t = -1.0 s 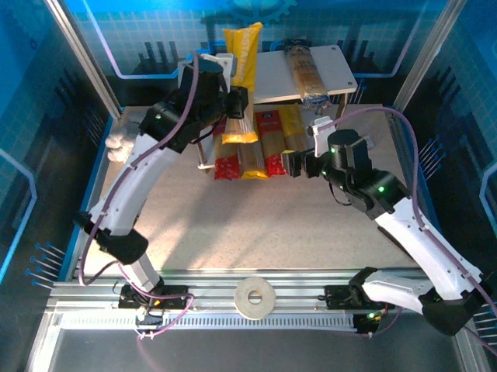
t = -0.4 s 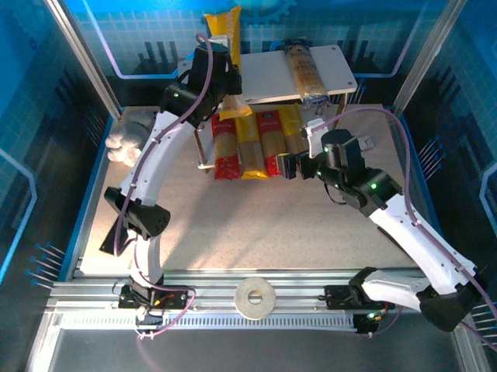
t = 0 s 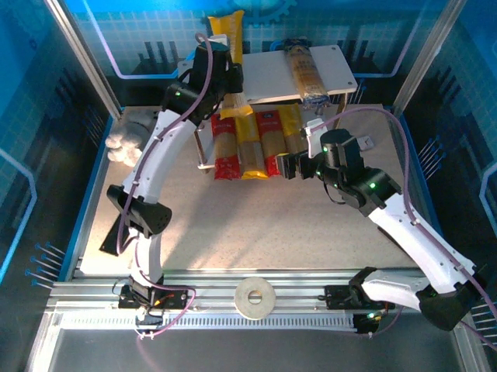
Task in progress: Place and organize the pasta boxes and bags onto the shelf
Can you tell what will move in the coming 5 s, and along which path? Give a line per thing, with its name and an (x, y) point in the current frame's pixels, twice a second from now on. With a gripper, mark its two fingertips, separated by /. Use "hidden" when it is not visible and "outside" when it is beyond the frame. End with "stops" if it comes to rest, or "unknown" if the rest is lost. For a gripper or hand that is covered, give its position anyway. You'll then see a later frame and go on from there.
yellow spaghetti bag: (231, 66) (233, 79) (234, 83) (234, 83) (235, 83) stops
robot's left gripper: (224, 71)/(234, 70) (221, 69)/(233, 67) (199, 77)/(216, 77) (197, 95)/(208, 96) (205, 100)/(216, 100) (216, 100)/(226, 100) (201, 104)/(217, 105) (190, 177)/(206, 175) (190, 167)/(207, 162) (186, 153)/(201, 145) (193, 146)/(203, 141)
robot's right gripper: (282, 156)/(312, 146) (282, 156)/(311, 146) (288, 159)/(318, 152) (289, 161)/(319, 156) (292, 160)/(321, 154) (292, 159)/(322, 154) (299, 158)/(329, 155) (320, 174)/(349, 179) (325, 159)/(349, 171) (328, 133)/(350, 146) (331, 128)/(342, 134)

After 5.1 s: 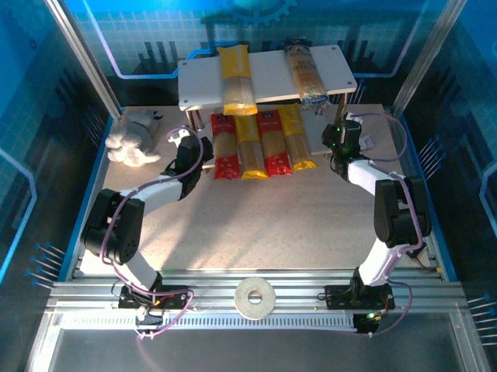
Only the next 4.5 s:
yellow spaghetti bag: (237, 80) (236, 82) (232, 89) (229, 96) stops
white two-tier shelf: (266, 104) (265, 106) (263, 113) (261, 120) stops
blue spaghetti bag: (306, 74) (305, 78) (304, 86) (302, 94) stops
red spaghetti bag: (225, 146) (223, 147) (221, 153) (218, 159) stops
yellow spaghetti bag: (249, 144) (248, 146) (245, 153) (243, 159) stops
red spaghetti bag: (273, 143) (272, 145) (270, 152) (268, 159) stops
yellow spaghetti bag: (296, 137) (295, 140) (294, 148) (292, 155) stops
robot's left gripper: (194, 145)/(202, 141) (193, 145)/(201, 141) (187, 150)/(195, 147) (184, 156)/(192, 152) (166, 162)/(189, 149) (154, 182)/(183, 172) (150, 176)/(179, 172) (159, 174)/(186, 173) (164, 173)/(191, 174) (164, 172)/(191, 173)
robot's right gripper: (331, 128)/(338, 132) (334, 132)/(335, 133) (332, 147)/(334, 147) (331, 154)/(333, 155) (325, 151)/(349, 159) (340, 161)/(369, 170) (340, 180)/(369, 187) (334, 176)/(363, 182) (330, 174)/(357, 176) (325, 174)/(351, 172)

